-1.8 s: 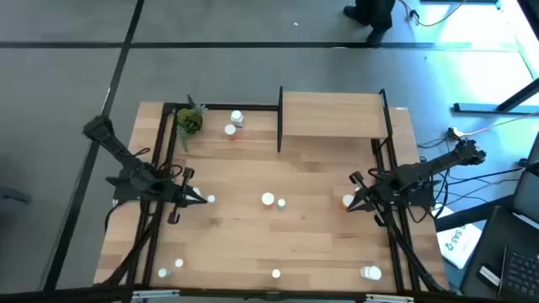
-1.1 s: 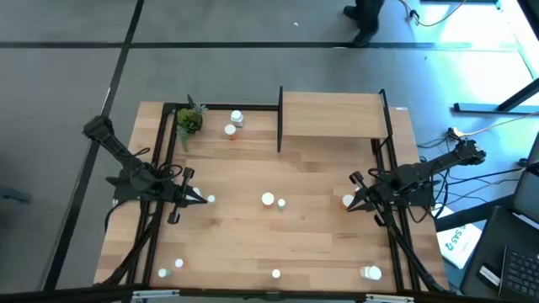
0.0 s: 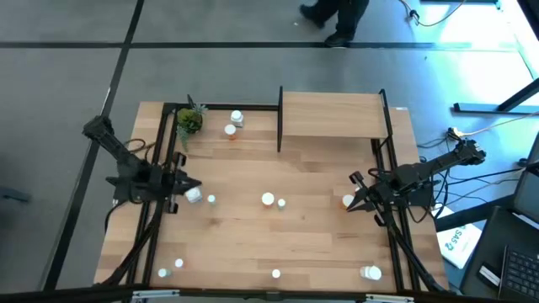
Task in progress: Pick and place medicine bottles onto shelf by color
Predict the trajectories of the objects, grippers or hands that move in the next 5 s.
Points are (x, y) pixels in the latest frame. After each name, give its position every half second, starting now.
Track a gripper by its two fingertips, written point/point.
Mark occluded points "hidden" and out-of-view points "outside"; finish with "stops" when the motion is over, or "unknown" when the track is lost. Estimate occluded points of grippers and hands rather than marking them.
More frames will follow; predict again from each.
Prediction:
robot's left gripper: (201, 184)/(201, 184) (203, 179)/(203, 179) (198, 182)/(198, 182) (193, 185)/(193, 185) (189, 191)/(189, 191) (193, 196)/(193, 196) (193, 195)/(193, 195) (196, 192)/(196, 192) (197, 192)/(197, 192) (195, 192)/(195, 192) (188, 190)/(196, 199)
robot's right gripper: (348, 211)/(347, 210) (348, 211)/(347, 210) (348, 211)/(347, 209) (343, 190)/(343, 189) (328, 191)/(328, 190) (327, 195)/(327, 193) (326, 190)/(326, 189) stops

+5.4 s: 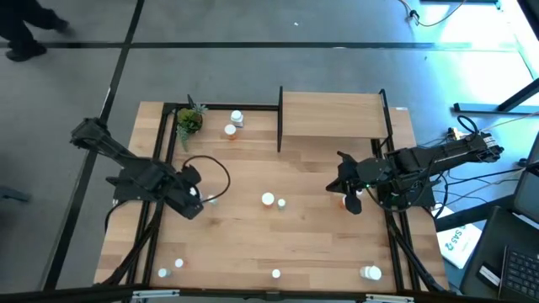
white square medicine bottle: (195, 195) hidden hidden hidden hidden hidden hidden hidden hidden hidden (262, 167)
robot's left gripper: (187, 188)/(196, 200) (187, 188)/(196, 200) (187, 187)/(196, 199) (186, 190)/(196, 201) (189, 185)/(198, 196) (187, 188)/(196, 199) (189, 191)/(194, 197) (188, 186)/(194, 192) (202, 180)/(207, 188) (233, 165)/(235, 173) (254, 161)/(255, 169)

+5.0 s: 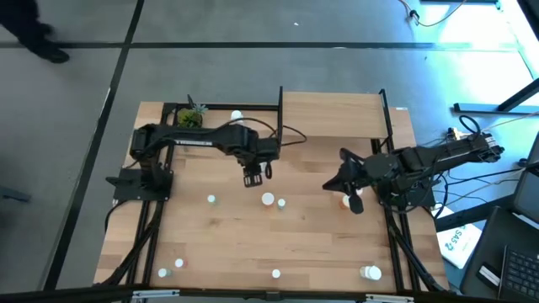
white square medicine bottle: (262, 167) (269, 172) (271, 174) (272, 174) (273, 174) (273, 175) (272, 177) (271, 178) (270, 178) stops
robot's left gripper: (254, 161)/(255, 169) (262, 168)/(263, 176) (263, 168)/(264, 176) (264, 169)/(265, 177) (265, 169)/(266, 177) (264, 171)/(265, 179) (264, 171)/(265, 179) (263, 172)/(264, 180) (263, 170)/(265, 183) (262, 164)/(264, 179) (258, 162)/(261, 178)
robot's right gripper: (323, 188)/(323, 187) (322, 187)/(322, 186) (321, 173)/(321, 172) stops

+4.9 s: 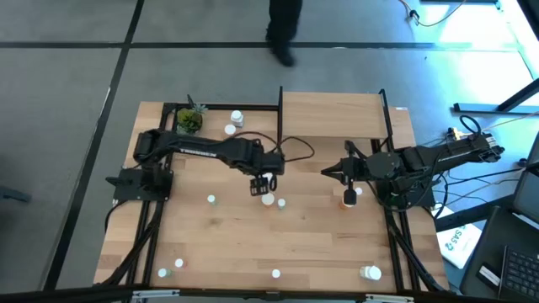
robot's left gripper: (259, 162)/(261, 178) (250, 172)/(254, 189) (242, 182)/(248, 200) (229, 184)/(237, 201) (213, 180)/(220, 199) (207, 183)/(214, 200) (207, 183)/(214, 200) (208, 183)/(214, 200) (210, 177)/(217, 194) stops
robot's right gripper: (321, 173)/(321, 172) (321, 173)/(321, 172) (320, 173)/(320, 171) (317, 176)/(317, 176) (303, 179)/(302, 178) (291, 184)/(291, 173) (284, 184)/(282, 170) (272, 181)/(270, 167) stops

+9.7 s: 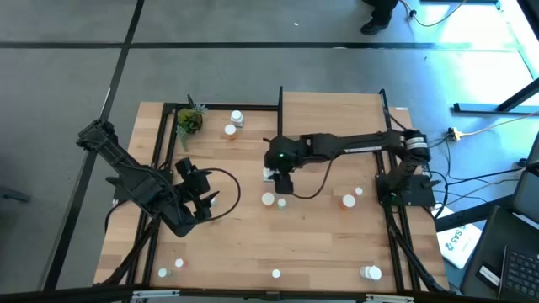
white square medicine bottle: (269, 174) (291, 158) (309, 132) (317, 112) (321, 106) (342, 106) (350, 106) (341, 105) (333, 103) stops
robot's left gripper: (212, 173)/(219, 191) (217, 171)/(225, 188) (228, 160)/(236, 177) stops
robot's right gripper: (269, 178)/(268, 168) (291, 160)/(293, 149) (315, 131)/(318, 120) (310, 113)/(312, 103) (319, 107)/(321, 98) (341, 107)/(344, 97) (357, 115)/(361, 106) (341, 110)/(345, 101) (326, 108)/(328, 99) (328, 105)/(329, 96) (329, 104)/(331, 95)

